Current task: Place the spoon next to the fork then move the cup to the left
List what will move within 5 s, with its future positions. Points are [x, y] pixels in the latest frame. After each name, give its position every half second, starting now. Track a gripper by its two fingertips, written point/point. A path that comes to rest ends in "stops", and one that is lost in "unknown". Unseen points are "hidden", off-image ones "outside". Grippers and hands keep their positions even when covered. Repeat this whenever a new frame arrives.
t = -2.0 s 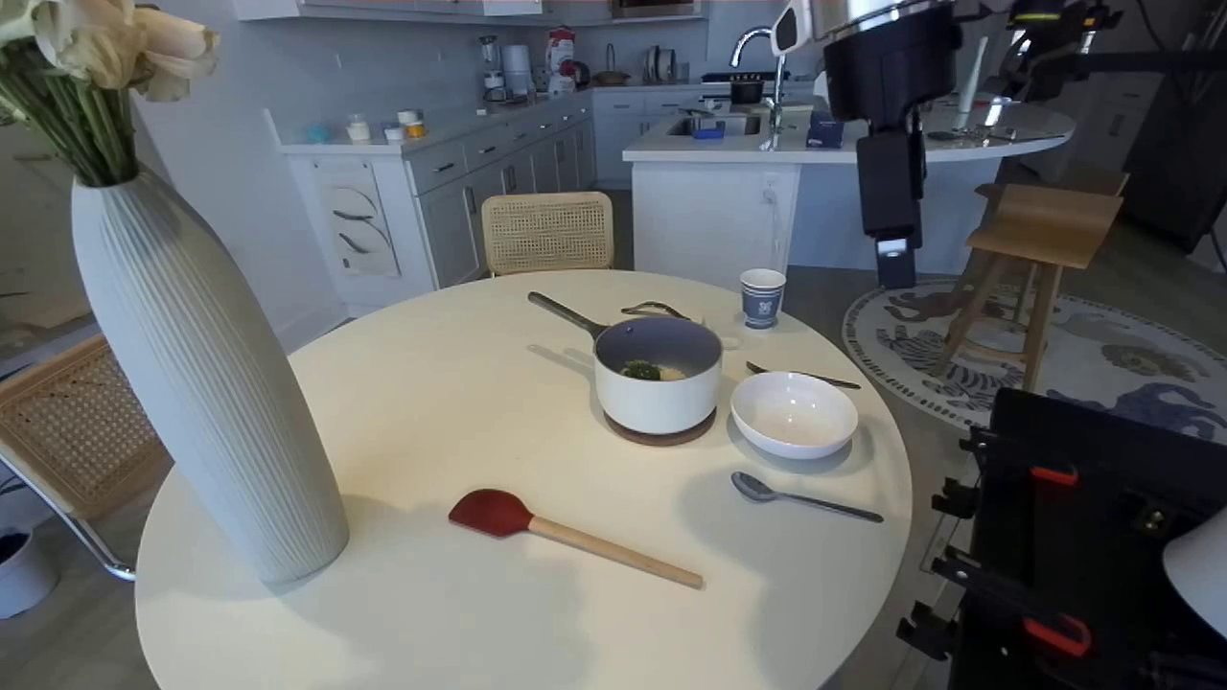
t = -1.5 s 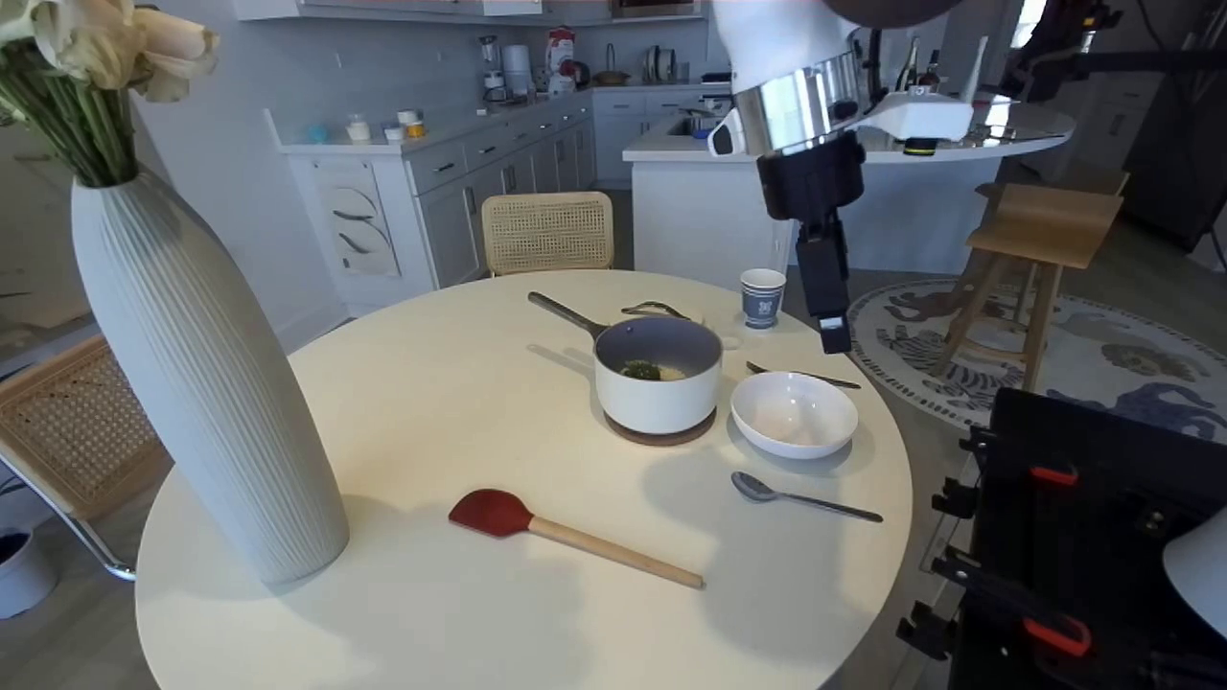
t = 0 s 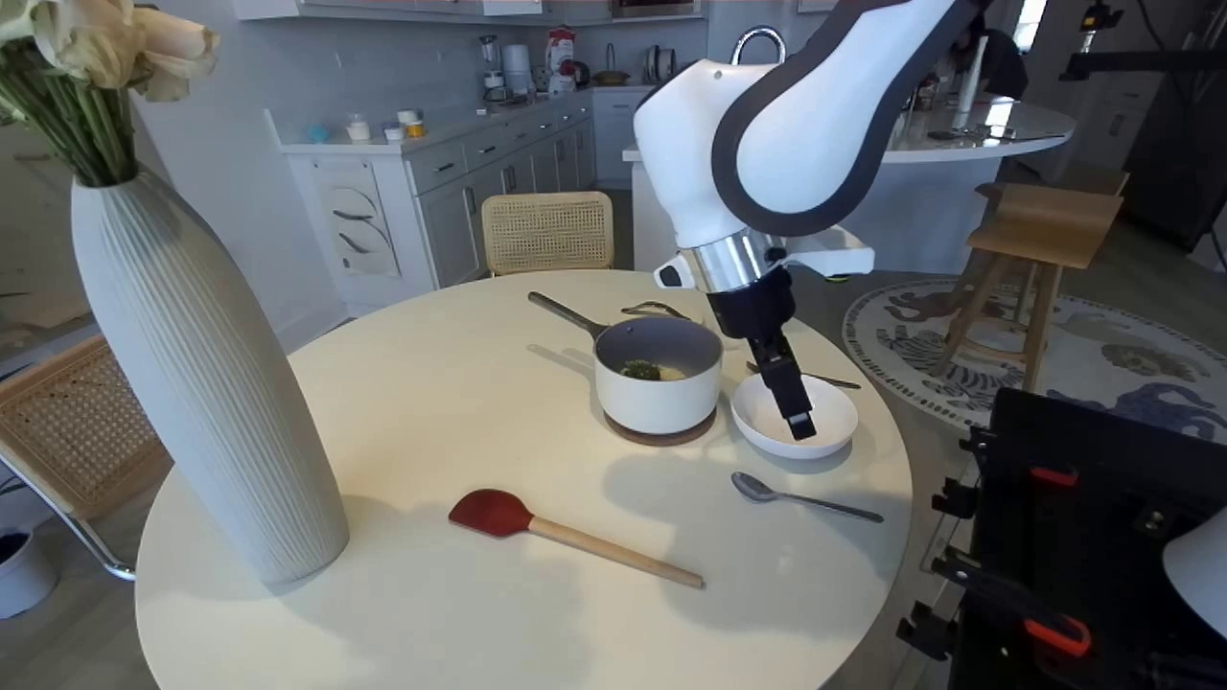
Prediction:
gripper: [782, 390]/[802, 434] [799, 416]/[804, 469] [803, 431]/[783, 482] [821, 439]/[797, 489] [811, 451]/[791, 502] [800, 462]/[786, 516] [806, 468]/[793, 523] [801, 471]/[789, 527] [792, 477]/[783, 534] stops

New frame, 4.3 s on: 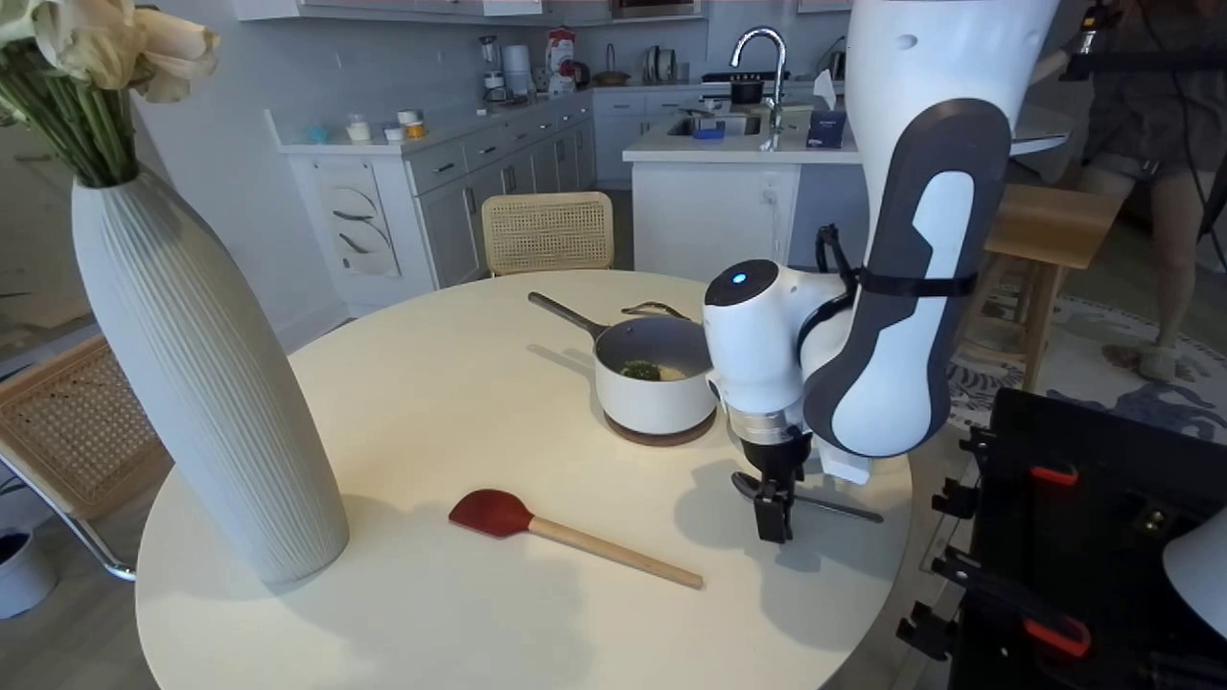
metal spoon: [798, 498] [798, 498] [798, 501] [795, 504] [786, 497] [773, 486] [757, 473] [763, 451] [772, 427] [778, 402] [780, 375]
gripper: [793, 479]/[783, 535] [795, 482]/[783, 538] [791, 494]/[783, 529] [785, 507]/[785, 510] [779, 508]/[779, 508] [760, 495]/[760, 495] [746, 483]/[746, 483] [736, 464]/[736, 464] [750, 440]/[750, 440] [781, 413]/[781, 413] [798, 383]/[798, 383]

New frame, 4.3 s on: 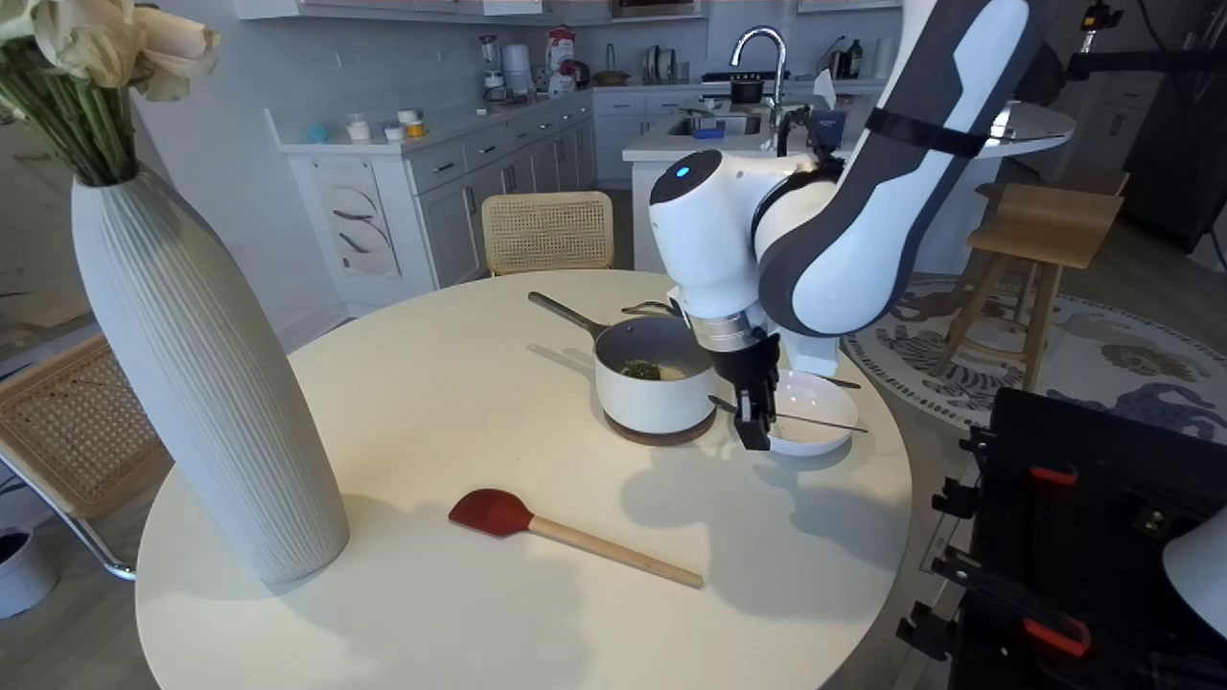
metal spoon: [776, 414] [779, 387] [782, 360] [784, 335] [785, 323] [786, 310] [785, 317] [789, 329] [801, 334] [816, 333] [828, 329]
gripper: [766, 428]/[766, 428] [792, 395]/[792, 395] [798, 370]/[798, 370] [786, 349]/[786, 349] [786, 336]/[786, 336] [781, 322]/[781, 322] [779, 330]/[779, 330] [784, 342]/[784, 342] [797, 348]/[797, 348] [814, 345]/[814, 345] [820, 338]/[820, 338]

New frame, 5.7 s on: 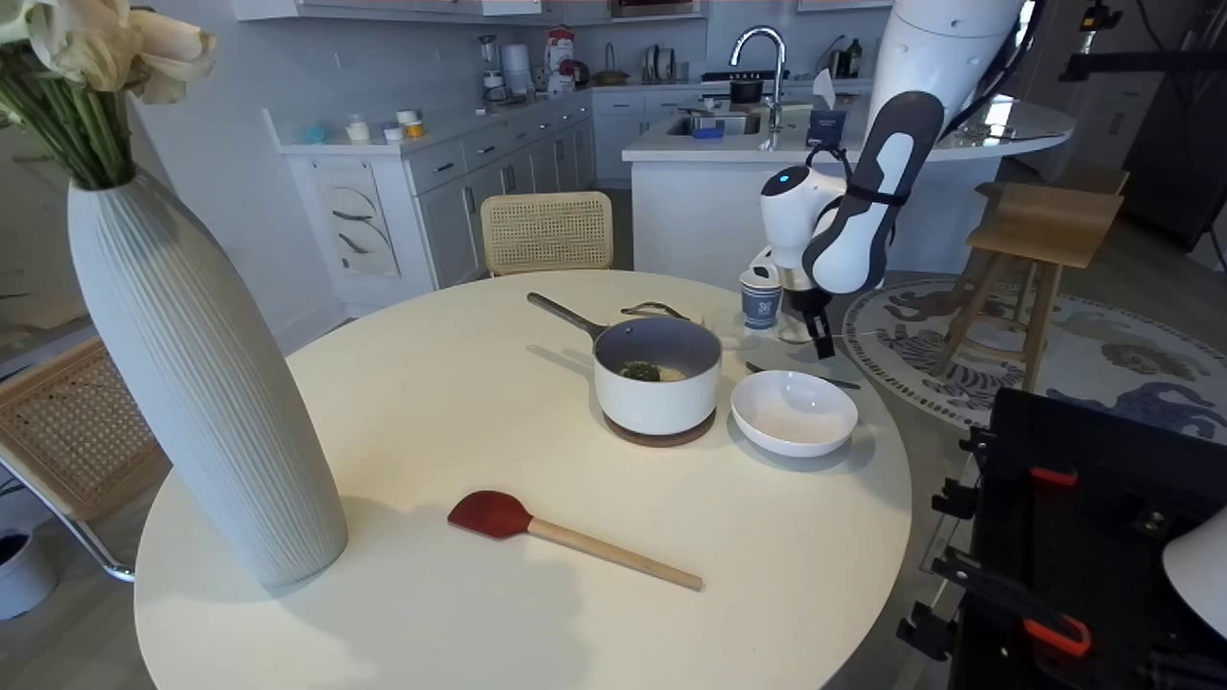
metal spoon: [830, 335] [818, 344] [803, 352] [792, 354] stops
gripper: [821, 346]/[821, 346] [807, 352]/[807, 352] [800, 361]/[800, 361] [781, 364]/[781, 364] [777, 364]/[777, 364] [779, 366]/[779, 366] [781, 370]/[781, 370] stops

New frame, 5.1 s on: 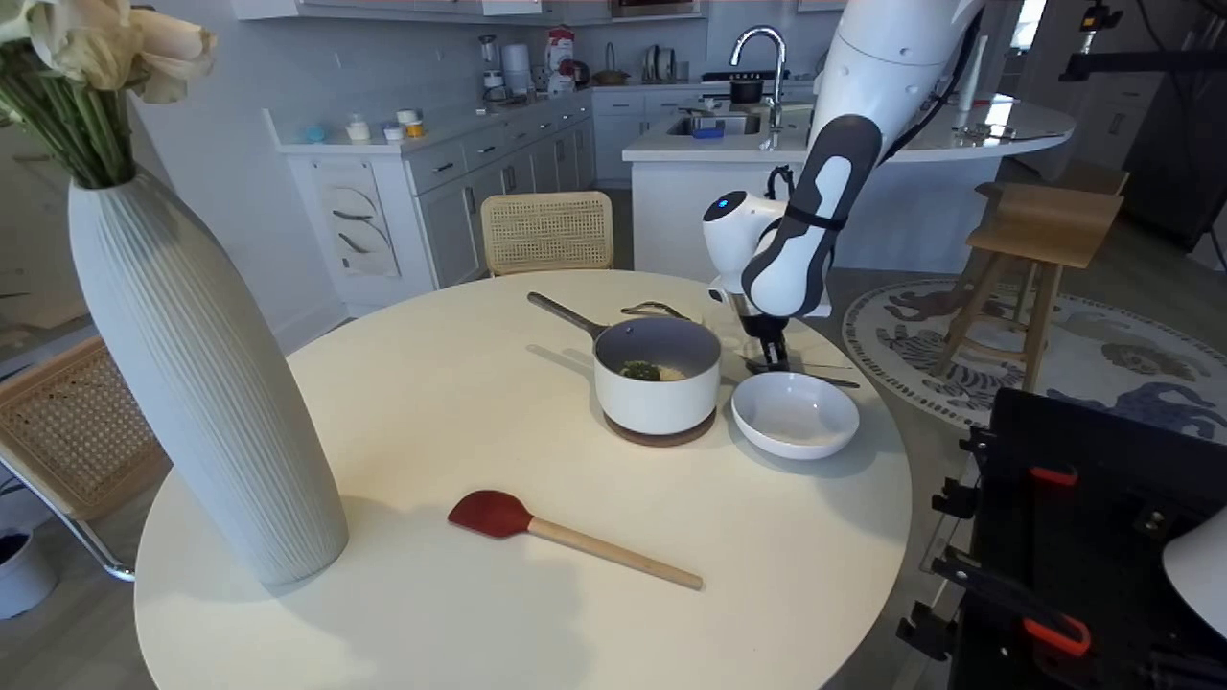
gripper: [785, 374]/[785, 374] [785, 374]/[785, 374] [786, 374]/[786, 374] [785, 365]/[785, 365] [790, 366]/[790, 366] [786, 355]/[788, 369] [782, 337]/[786, 369] [779, 329]/[783, 360] [773, 310]/[774, 341] [767, 295]/[766, 325] [767, 275]/[762, 303]

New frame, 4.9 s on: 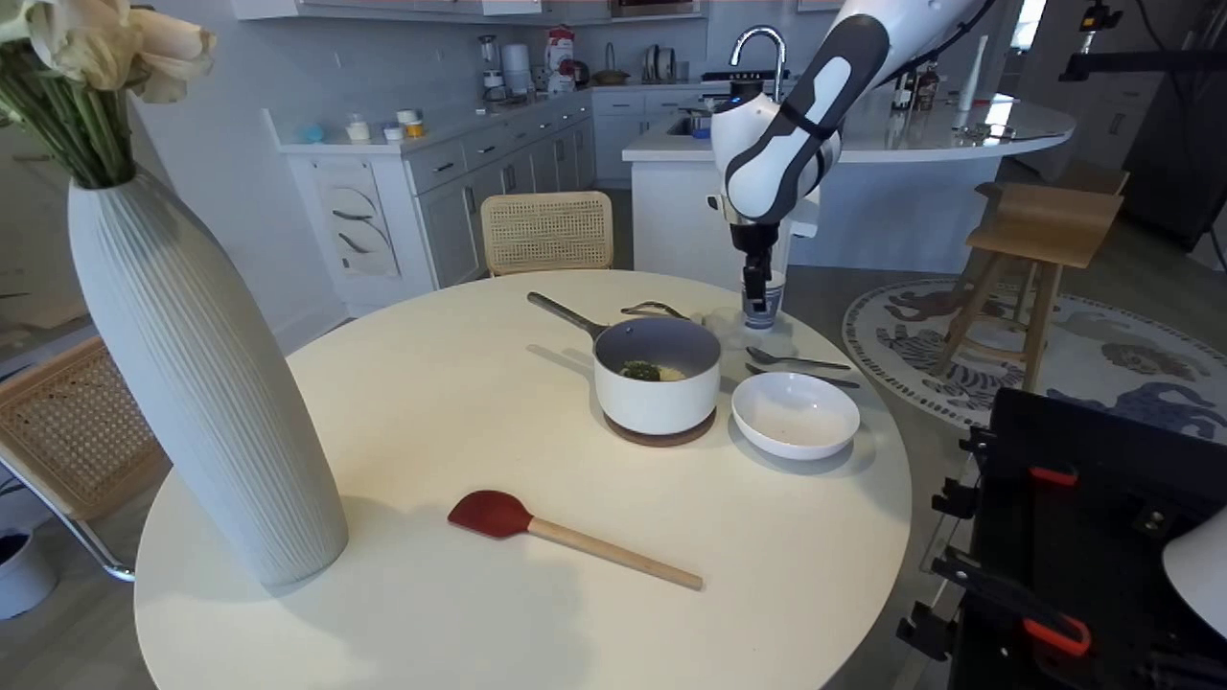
gripper: [765, 281]/[761, 309] [778, 269]/[770, 296] [774, 277]/[766, 302] [761, 279]/[752, 304] [754, 277]/[744, 302] [751, 274]/[742, 300] [757, 277]/[748, 301] [761, 268]/[751, 291] [773, 247]/[763, 270] [797, 232]/[782, 251] [817, 242]/[800, 255]

